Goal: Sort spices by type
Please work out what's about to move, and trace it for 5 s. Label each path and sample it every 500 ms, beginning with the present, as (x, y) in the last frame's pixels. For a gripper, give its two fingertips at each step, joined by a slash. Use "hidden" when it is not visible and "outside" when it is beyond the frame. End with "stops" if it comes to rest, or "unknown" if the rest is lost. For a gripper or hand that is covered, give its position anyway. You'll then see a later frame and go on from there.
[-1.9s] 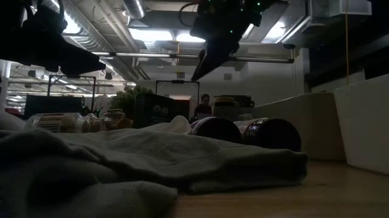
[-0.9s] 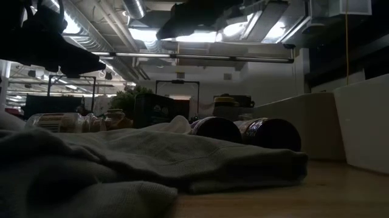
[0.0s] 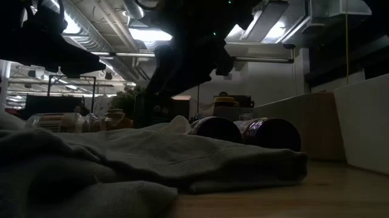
dark green spice box: (154, 115) (167, 100) (190, 75) (217, 49) (266, 40) (318, 56) hidden hidden hidden hidden hidden
robot's left gripper: (106, 68)/(99, 62) (106, 68)/(99, 62) (106, 68)/(99, 62) (106, 68)/(100, 62) (105, 69)/(100, 61) (105, 69)/(100, 61) (105, 69)/(100, 61) (105, 69)/(100, 60) (105, 69)/(100, 60) (105, 68)/(100, 60) (107, 56)/(103, 45)
robot's right gripper: (159, 100)/(149, 95) (161, 120)/(153, 115) (174, 94)/(169, 94) (224, 39)/(218, 45) (277, 36)/(271, 42) (337, 47)/(331, 51) (373, 83)/(368, 85) (375, 89)/(371, 90) (377, 119)/(373, 118) (377, 121)/(372, 120) outside

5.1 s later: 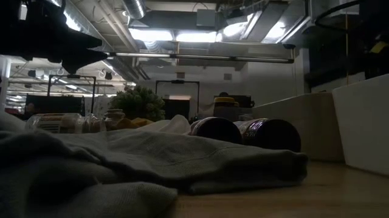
white plastic bin: (306, 126) (306, 126) (306, 126) (306, 126) (306, 126) (306, 126) (306, 126) (306, 126) (306, 126) (306, 126) (292, 125)
robot's left gripper: (107, 55)/(103, 44) (103, 53)/(100, 40) (48, 66)/(48, 43) outside outside outside outside outside outside outside outside
robot's right gripper: outside outside outside outside outside outside outside outside outside outside (378, 105)/(363, 112)

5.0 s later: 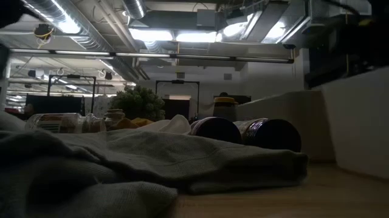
dark green spice box: (2, 58) (38, 47) (91, 34) (149, 21) (193, 15) (202, 10) (202, 10) (202, 10) (205, 13) (226, 21) (284, 25)
white plastic bin: (292, 125) (282, 124) stops
robot's left gripper: outside (11, 48)/(25, 37) (80, 37)/(91, 23) (164, 8)/outside (201, 6)/outside outside outside outside outside outside outside
robot's right gripper: (378, 105)/(363, 112) (383, 107)/(365, 113) (381, 115)/(367, 118) (332, 56)/(320, 61) outside (229, 9)/outside (210, 22)/(211, 10) (208, 20)/(209, 12) (211, 26)/(212, 19) (235, 31)/(236, 26) (298, 34)/(298, 34)

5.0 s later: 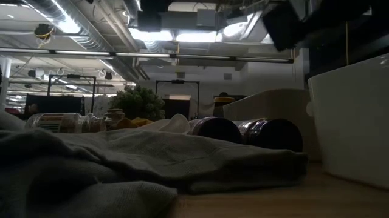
dark green spice box: (284, 25) (325, 45) (339, 62) hidden hidden hidden hidden hidden hidden hidden hidden
robot's left gripper: outside (196, 5)/outside (196, 7)/outside (196, 7)/outside (196, 8)/outside (196, 8)/outside (196, 8)/outside (197, 8)/outside (196, 12)/outside (173, 78)/(175, 66) (170, 120)/(169, 117)
robot's right gripper: (298, 34)/(298, 34) (352, 49)/(349, 52) (356, 91)/(355, 92) (358, 123)/(357, 124) (361, 129)/(360, 129) (373, 140)/(371, 139) (378, 133)/(373, 131) (388, 132)/(383, 130) outside outside/(381, 53) (380, 40)/(372, 46)

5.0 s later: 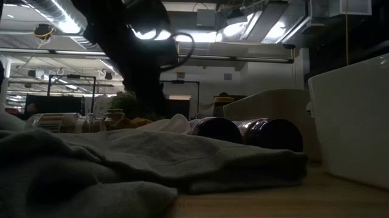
spice bottle with white cap: hidden hidden hidden hidden hidden (203, 95) (207, 81) (212, 67) (213, 64) (213, 63) (215, 61)
robot's left gripper: (170, 120)/(169, 117) (171, 125)/(168, 122) (171, 144)/(167, 145) (176, 141)/(173, 142) (178, 132)/(179, 130) (183, 89)/(183, 82) (192, 78)/(193, 68) (192, 78)/(192, 69) (192, 78)/(192, 68) (191, 77)/(191, 67) (194, 75)/(193, 64)
robot's right gripper: (380, 40)/(372, 46) (372, 34)/(365, 41) (370, 32)/(364, 40) (363, 22)/(357, 31) (351, 6)/(346, 16) outside/(338, 10) (310, 29)/(317, 36) (306, 57)/(314, 62) (286, 55)/(290, 62) (283, 72)/(285, 81) (272, 74)/(268, 83)

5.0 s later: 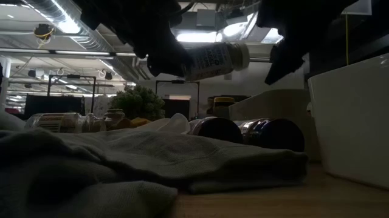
spice bottle with white cap: (215, 61) (215, 42) (207, 31) (204, 28) (201, 27) (198, 27) (198, 26) (196, 26) (196, 26) (196, 27) (211, 32)
robot's left gripper: (194, 75)/(193, 64) (199, 67)/(198, 56) (202, 63)/(202, 51) (204, 60)/(203, 49) (204, 60)/(203, 49) (204, 59)/(203, 49) (204, 59)/(203, 49) (204, 59)/(203, 49) (204, 59)/(203, 49) (203, 60)/(202, 50) (205, 59)/(204, 48)
robot's right gripper: (272, 74)/(268, 83) (236, 44)/(234, 54) (221, 23)/(221, 36) (220, 21)/(220, 34) (214, 19)/(215, 33) (214, 21)/(215, 35) (213, 19)/(215, 36) (212, 14)/(210, 38) (196, 2)/(197, 23) (193, 9)/(193, 24) (220, 17)/(218, 30)

